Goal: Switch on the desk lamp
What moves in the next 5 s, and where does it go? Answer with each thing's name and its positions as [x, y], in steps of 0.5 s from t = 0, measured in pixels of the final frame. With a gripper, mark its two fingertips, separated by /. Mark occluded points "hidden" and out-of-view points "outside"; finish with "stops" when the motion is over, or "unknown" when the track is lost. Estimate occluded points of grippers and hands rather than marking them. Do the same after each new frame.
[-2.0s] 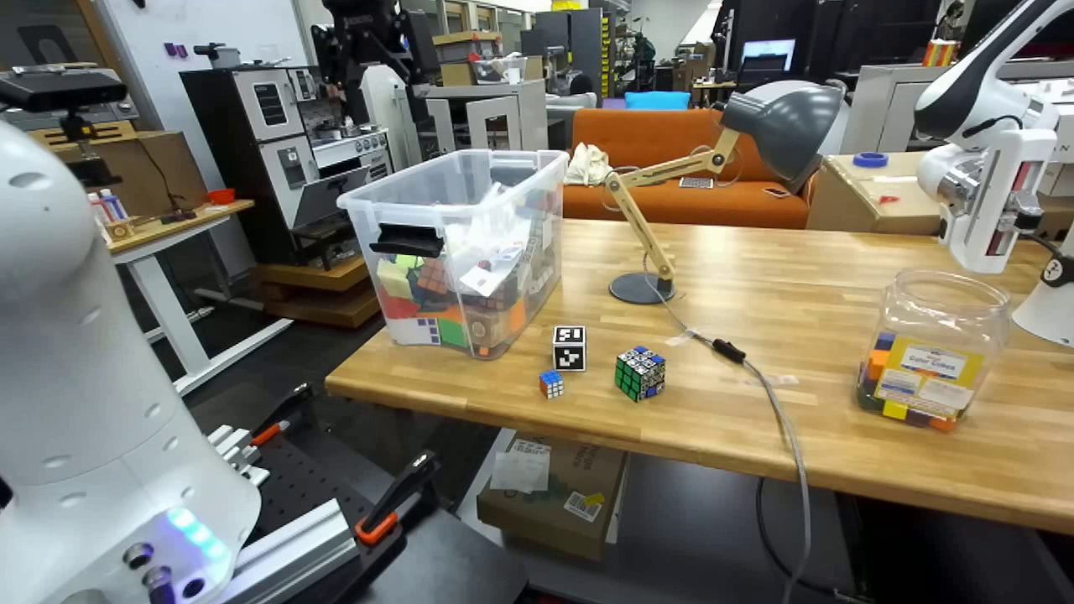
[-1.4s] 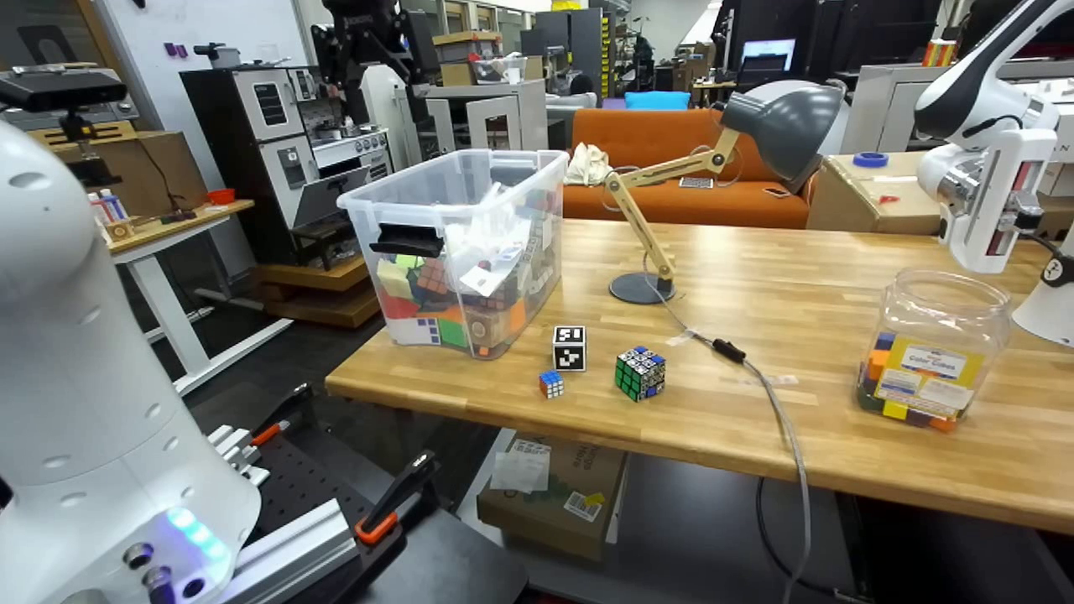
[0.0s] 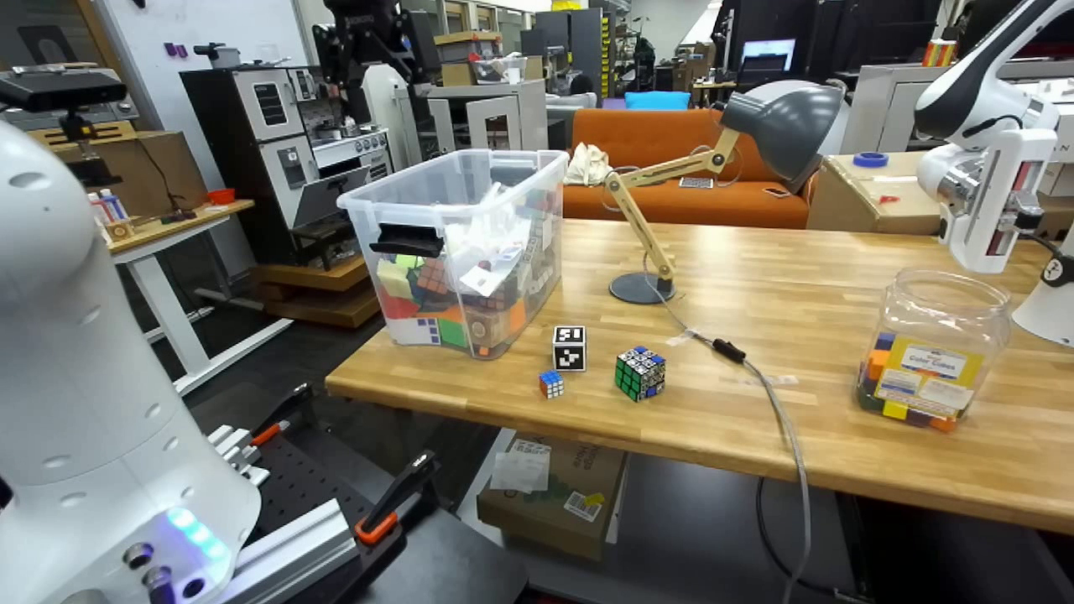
gripper: [423, 118]/[367, 122] [486, 137]/[428, 142] [485, 136]/[427, 141] [485, 136]/[428, 142] [537, 151]/[484, 157] [570, 148]/[519, 155] [570, 148]/[519, 155] [606, 145]/[556, 151] [642, 165]/[593, 169] [651, 170]/[602, 175] [651, 173]/[603, 178]

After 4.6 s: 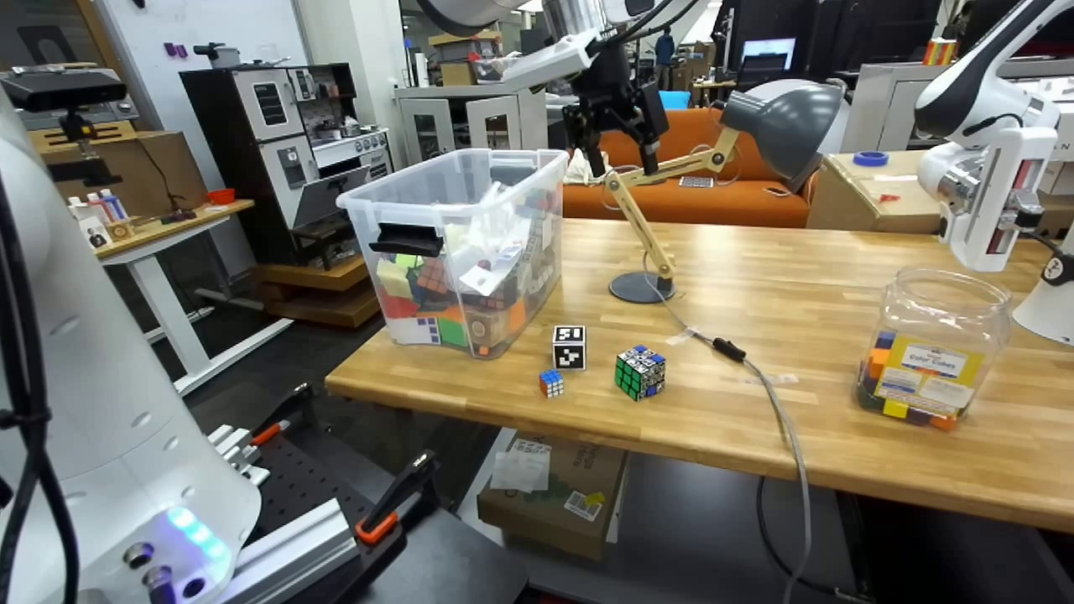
gripper: [651, 170]/[601, 175] [655, 175]/[606, 179] [678, 213]/[633, 209] [707, 234]/[663, 228] [705, 233]/[662, 227] [706, 234]/[664, 226] [716, 247]/[682, 233] [718, 257]/[686, 242] [718, 257]/[686, 242] [727, 260]/[708, 241] [737, 279]/[723, 258]

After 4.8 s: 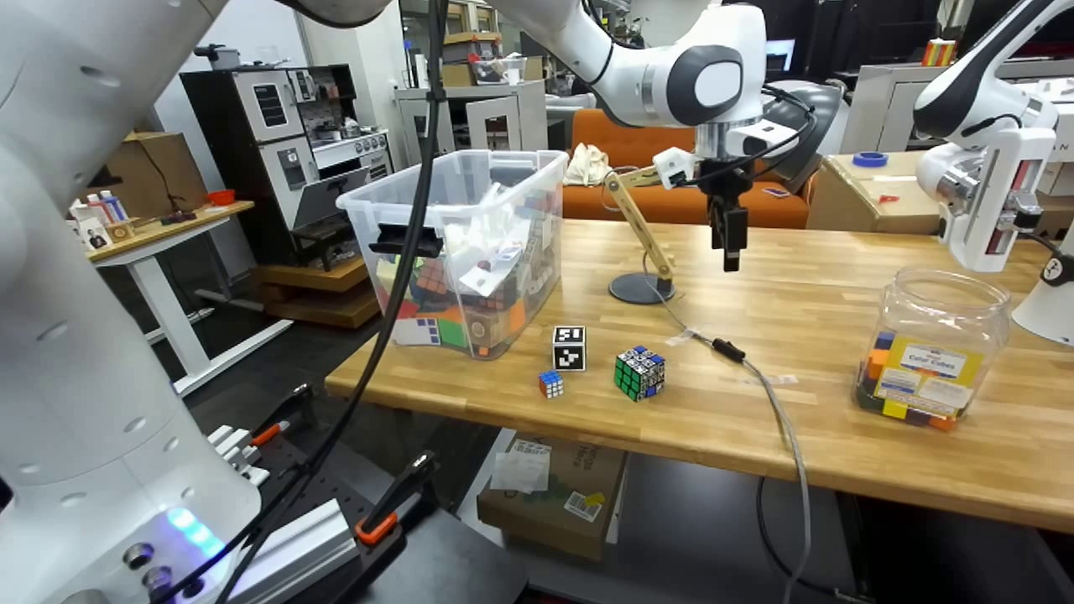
gripper: [733, 270]/[719, 250] [738, 278]/[724, 257] [736, 277]/[720, 257] [740, 287]/[717, 267] [739, 316]/[724, 302] [739, 314]/[735, 311] [741, 324]/[740, 324] [738, 334]/[738, 334] [733, 334]/[733, 334] stops

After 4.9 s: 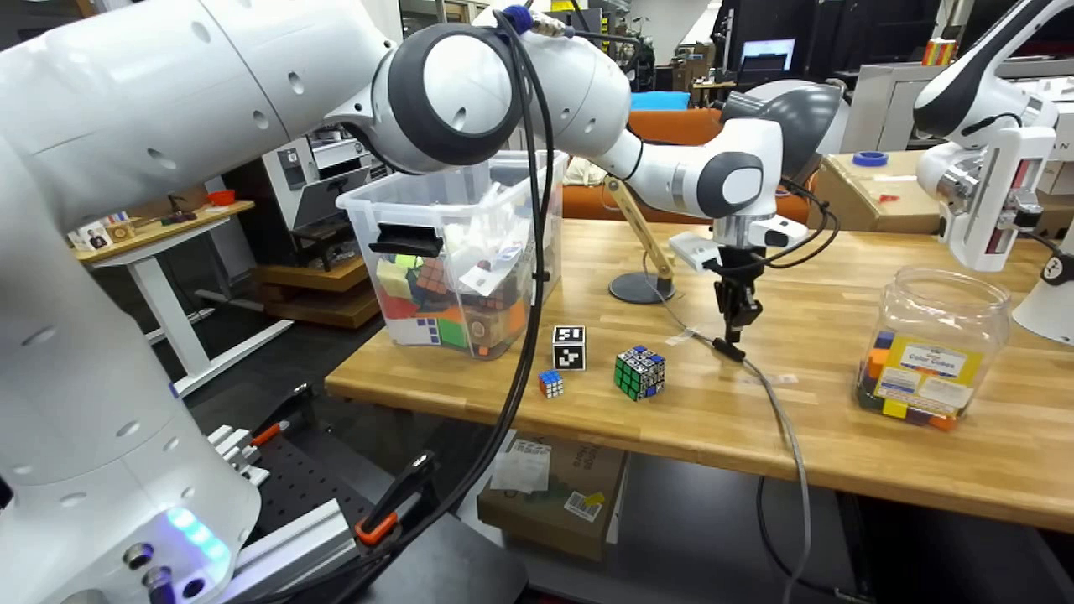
gripper: [733, 342]/[733, 342] [735, 341]/[735, 341] [730, 342]/[730, 342] [727, 344]/[727, 343] [728, 335]/[728, 335] [736, 312]/[736, 312] [730, 294]/[730, 293] [735, 272]/[735, 272] [703, 226]/[702, 226] [655, 182]/[655, 182] [620, 180]/[620, 180]

